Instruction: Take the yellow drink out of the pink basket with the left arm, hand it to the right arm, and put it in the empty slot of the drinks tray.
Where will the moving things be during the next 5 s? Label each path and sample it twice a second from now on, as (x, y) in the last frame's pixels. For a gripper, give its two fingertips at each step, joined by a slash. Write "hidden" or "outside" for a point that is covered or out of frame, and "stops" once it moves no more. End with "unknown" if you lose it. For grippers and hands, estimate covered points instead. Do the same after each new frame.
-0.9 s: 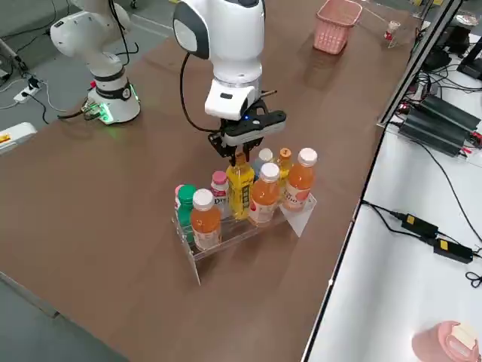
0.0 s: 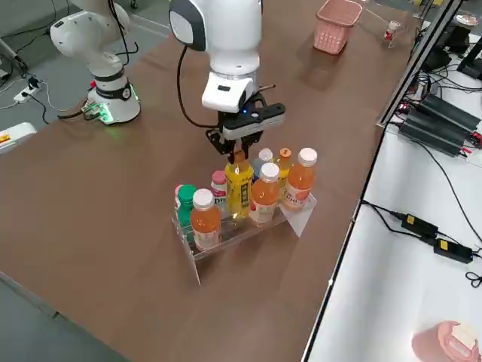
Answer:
yellow drink bottle with orange cap: (239, 186) (237, 187) (235, 188) (235, 190) (237, 195) stops
robot's right gripper: (231, 161)/(243, 157) (226, 161)/(238, 157) (226, 162)/(238, 158) (228, 167)/(239, 163) (228, 170)/(242, 165) (225, 162)/(252, 151) (224, 93)/(255, 78) (243, 43)/(267, 29) (235, 37)/(260, 23) (230, 30)/(252, 19) (239, 27)/(260, 16)

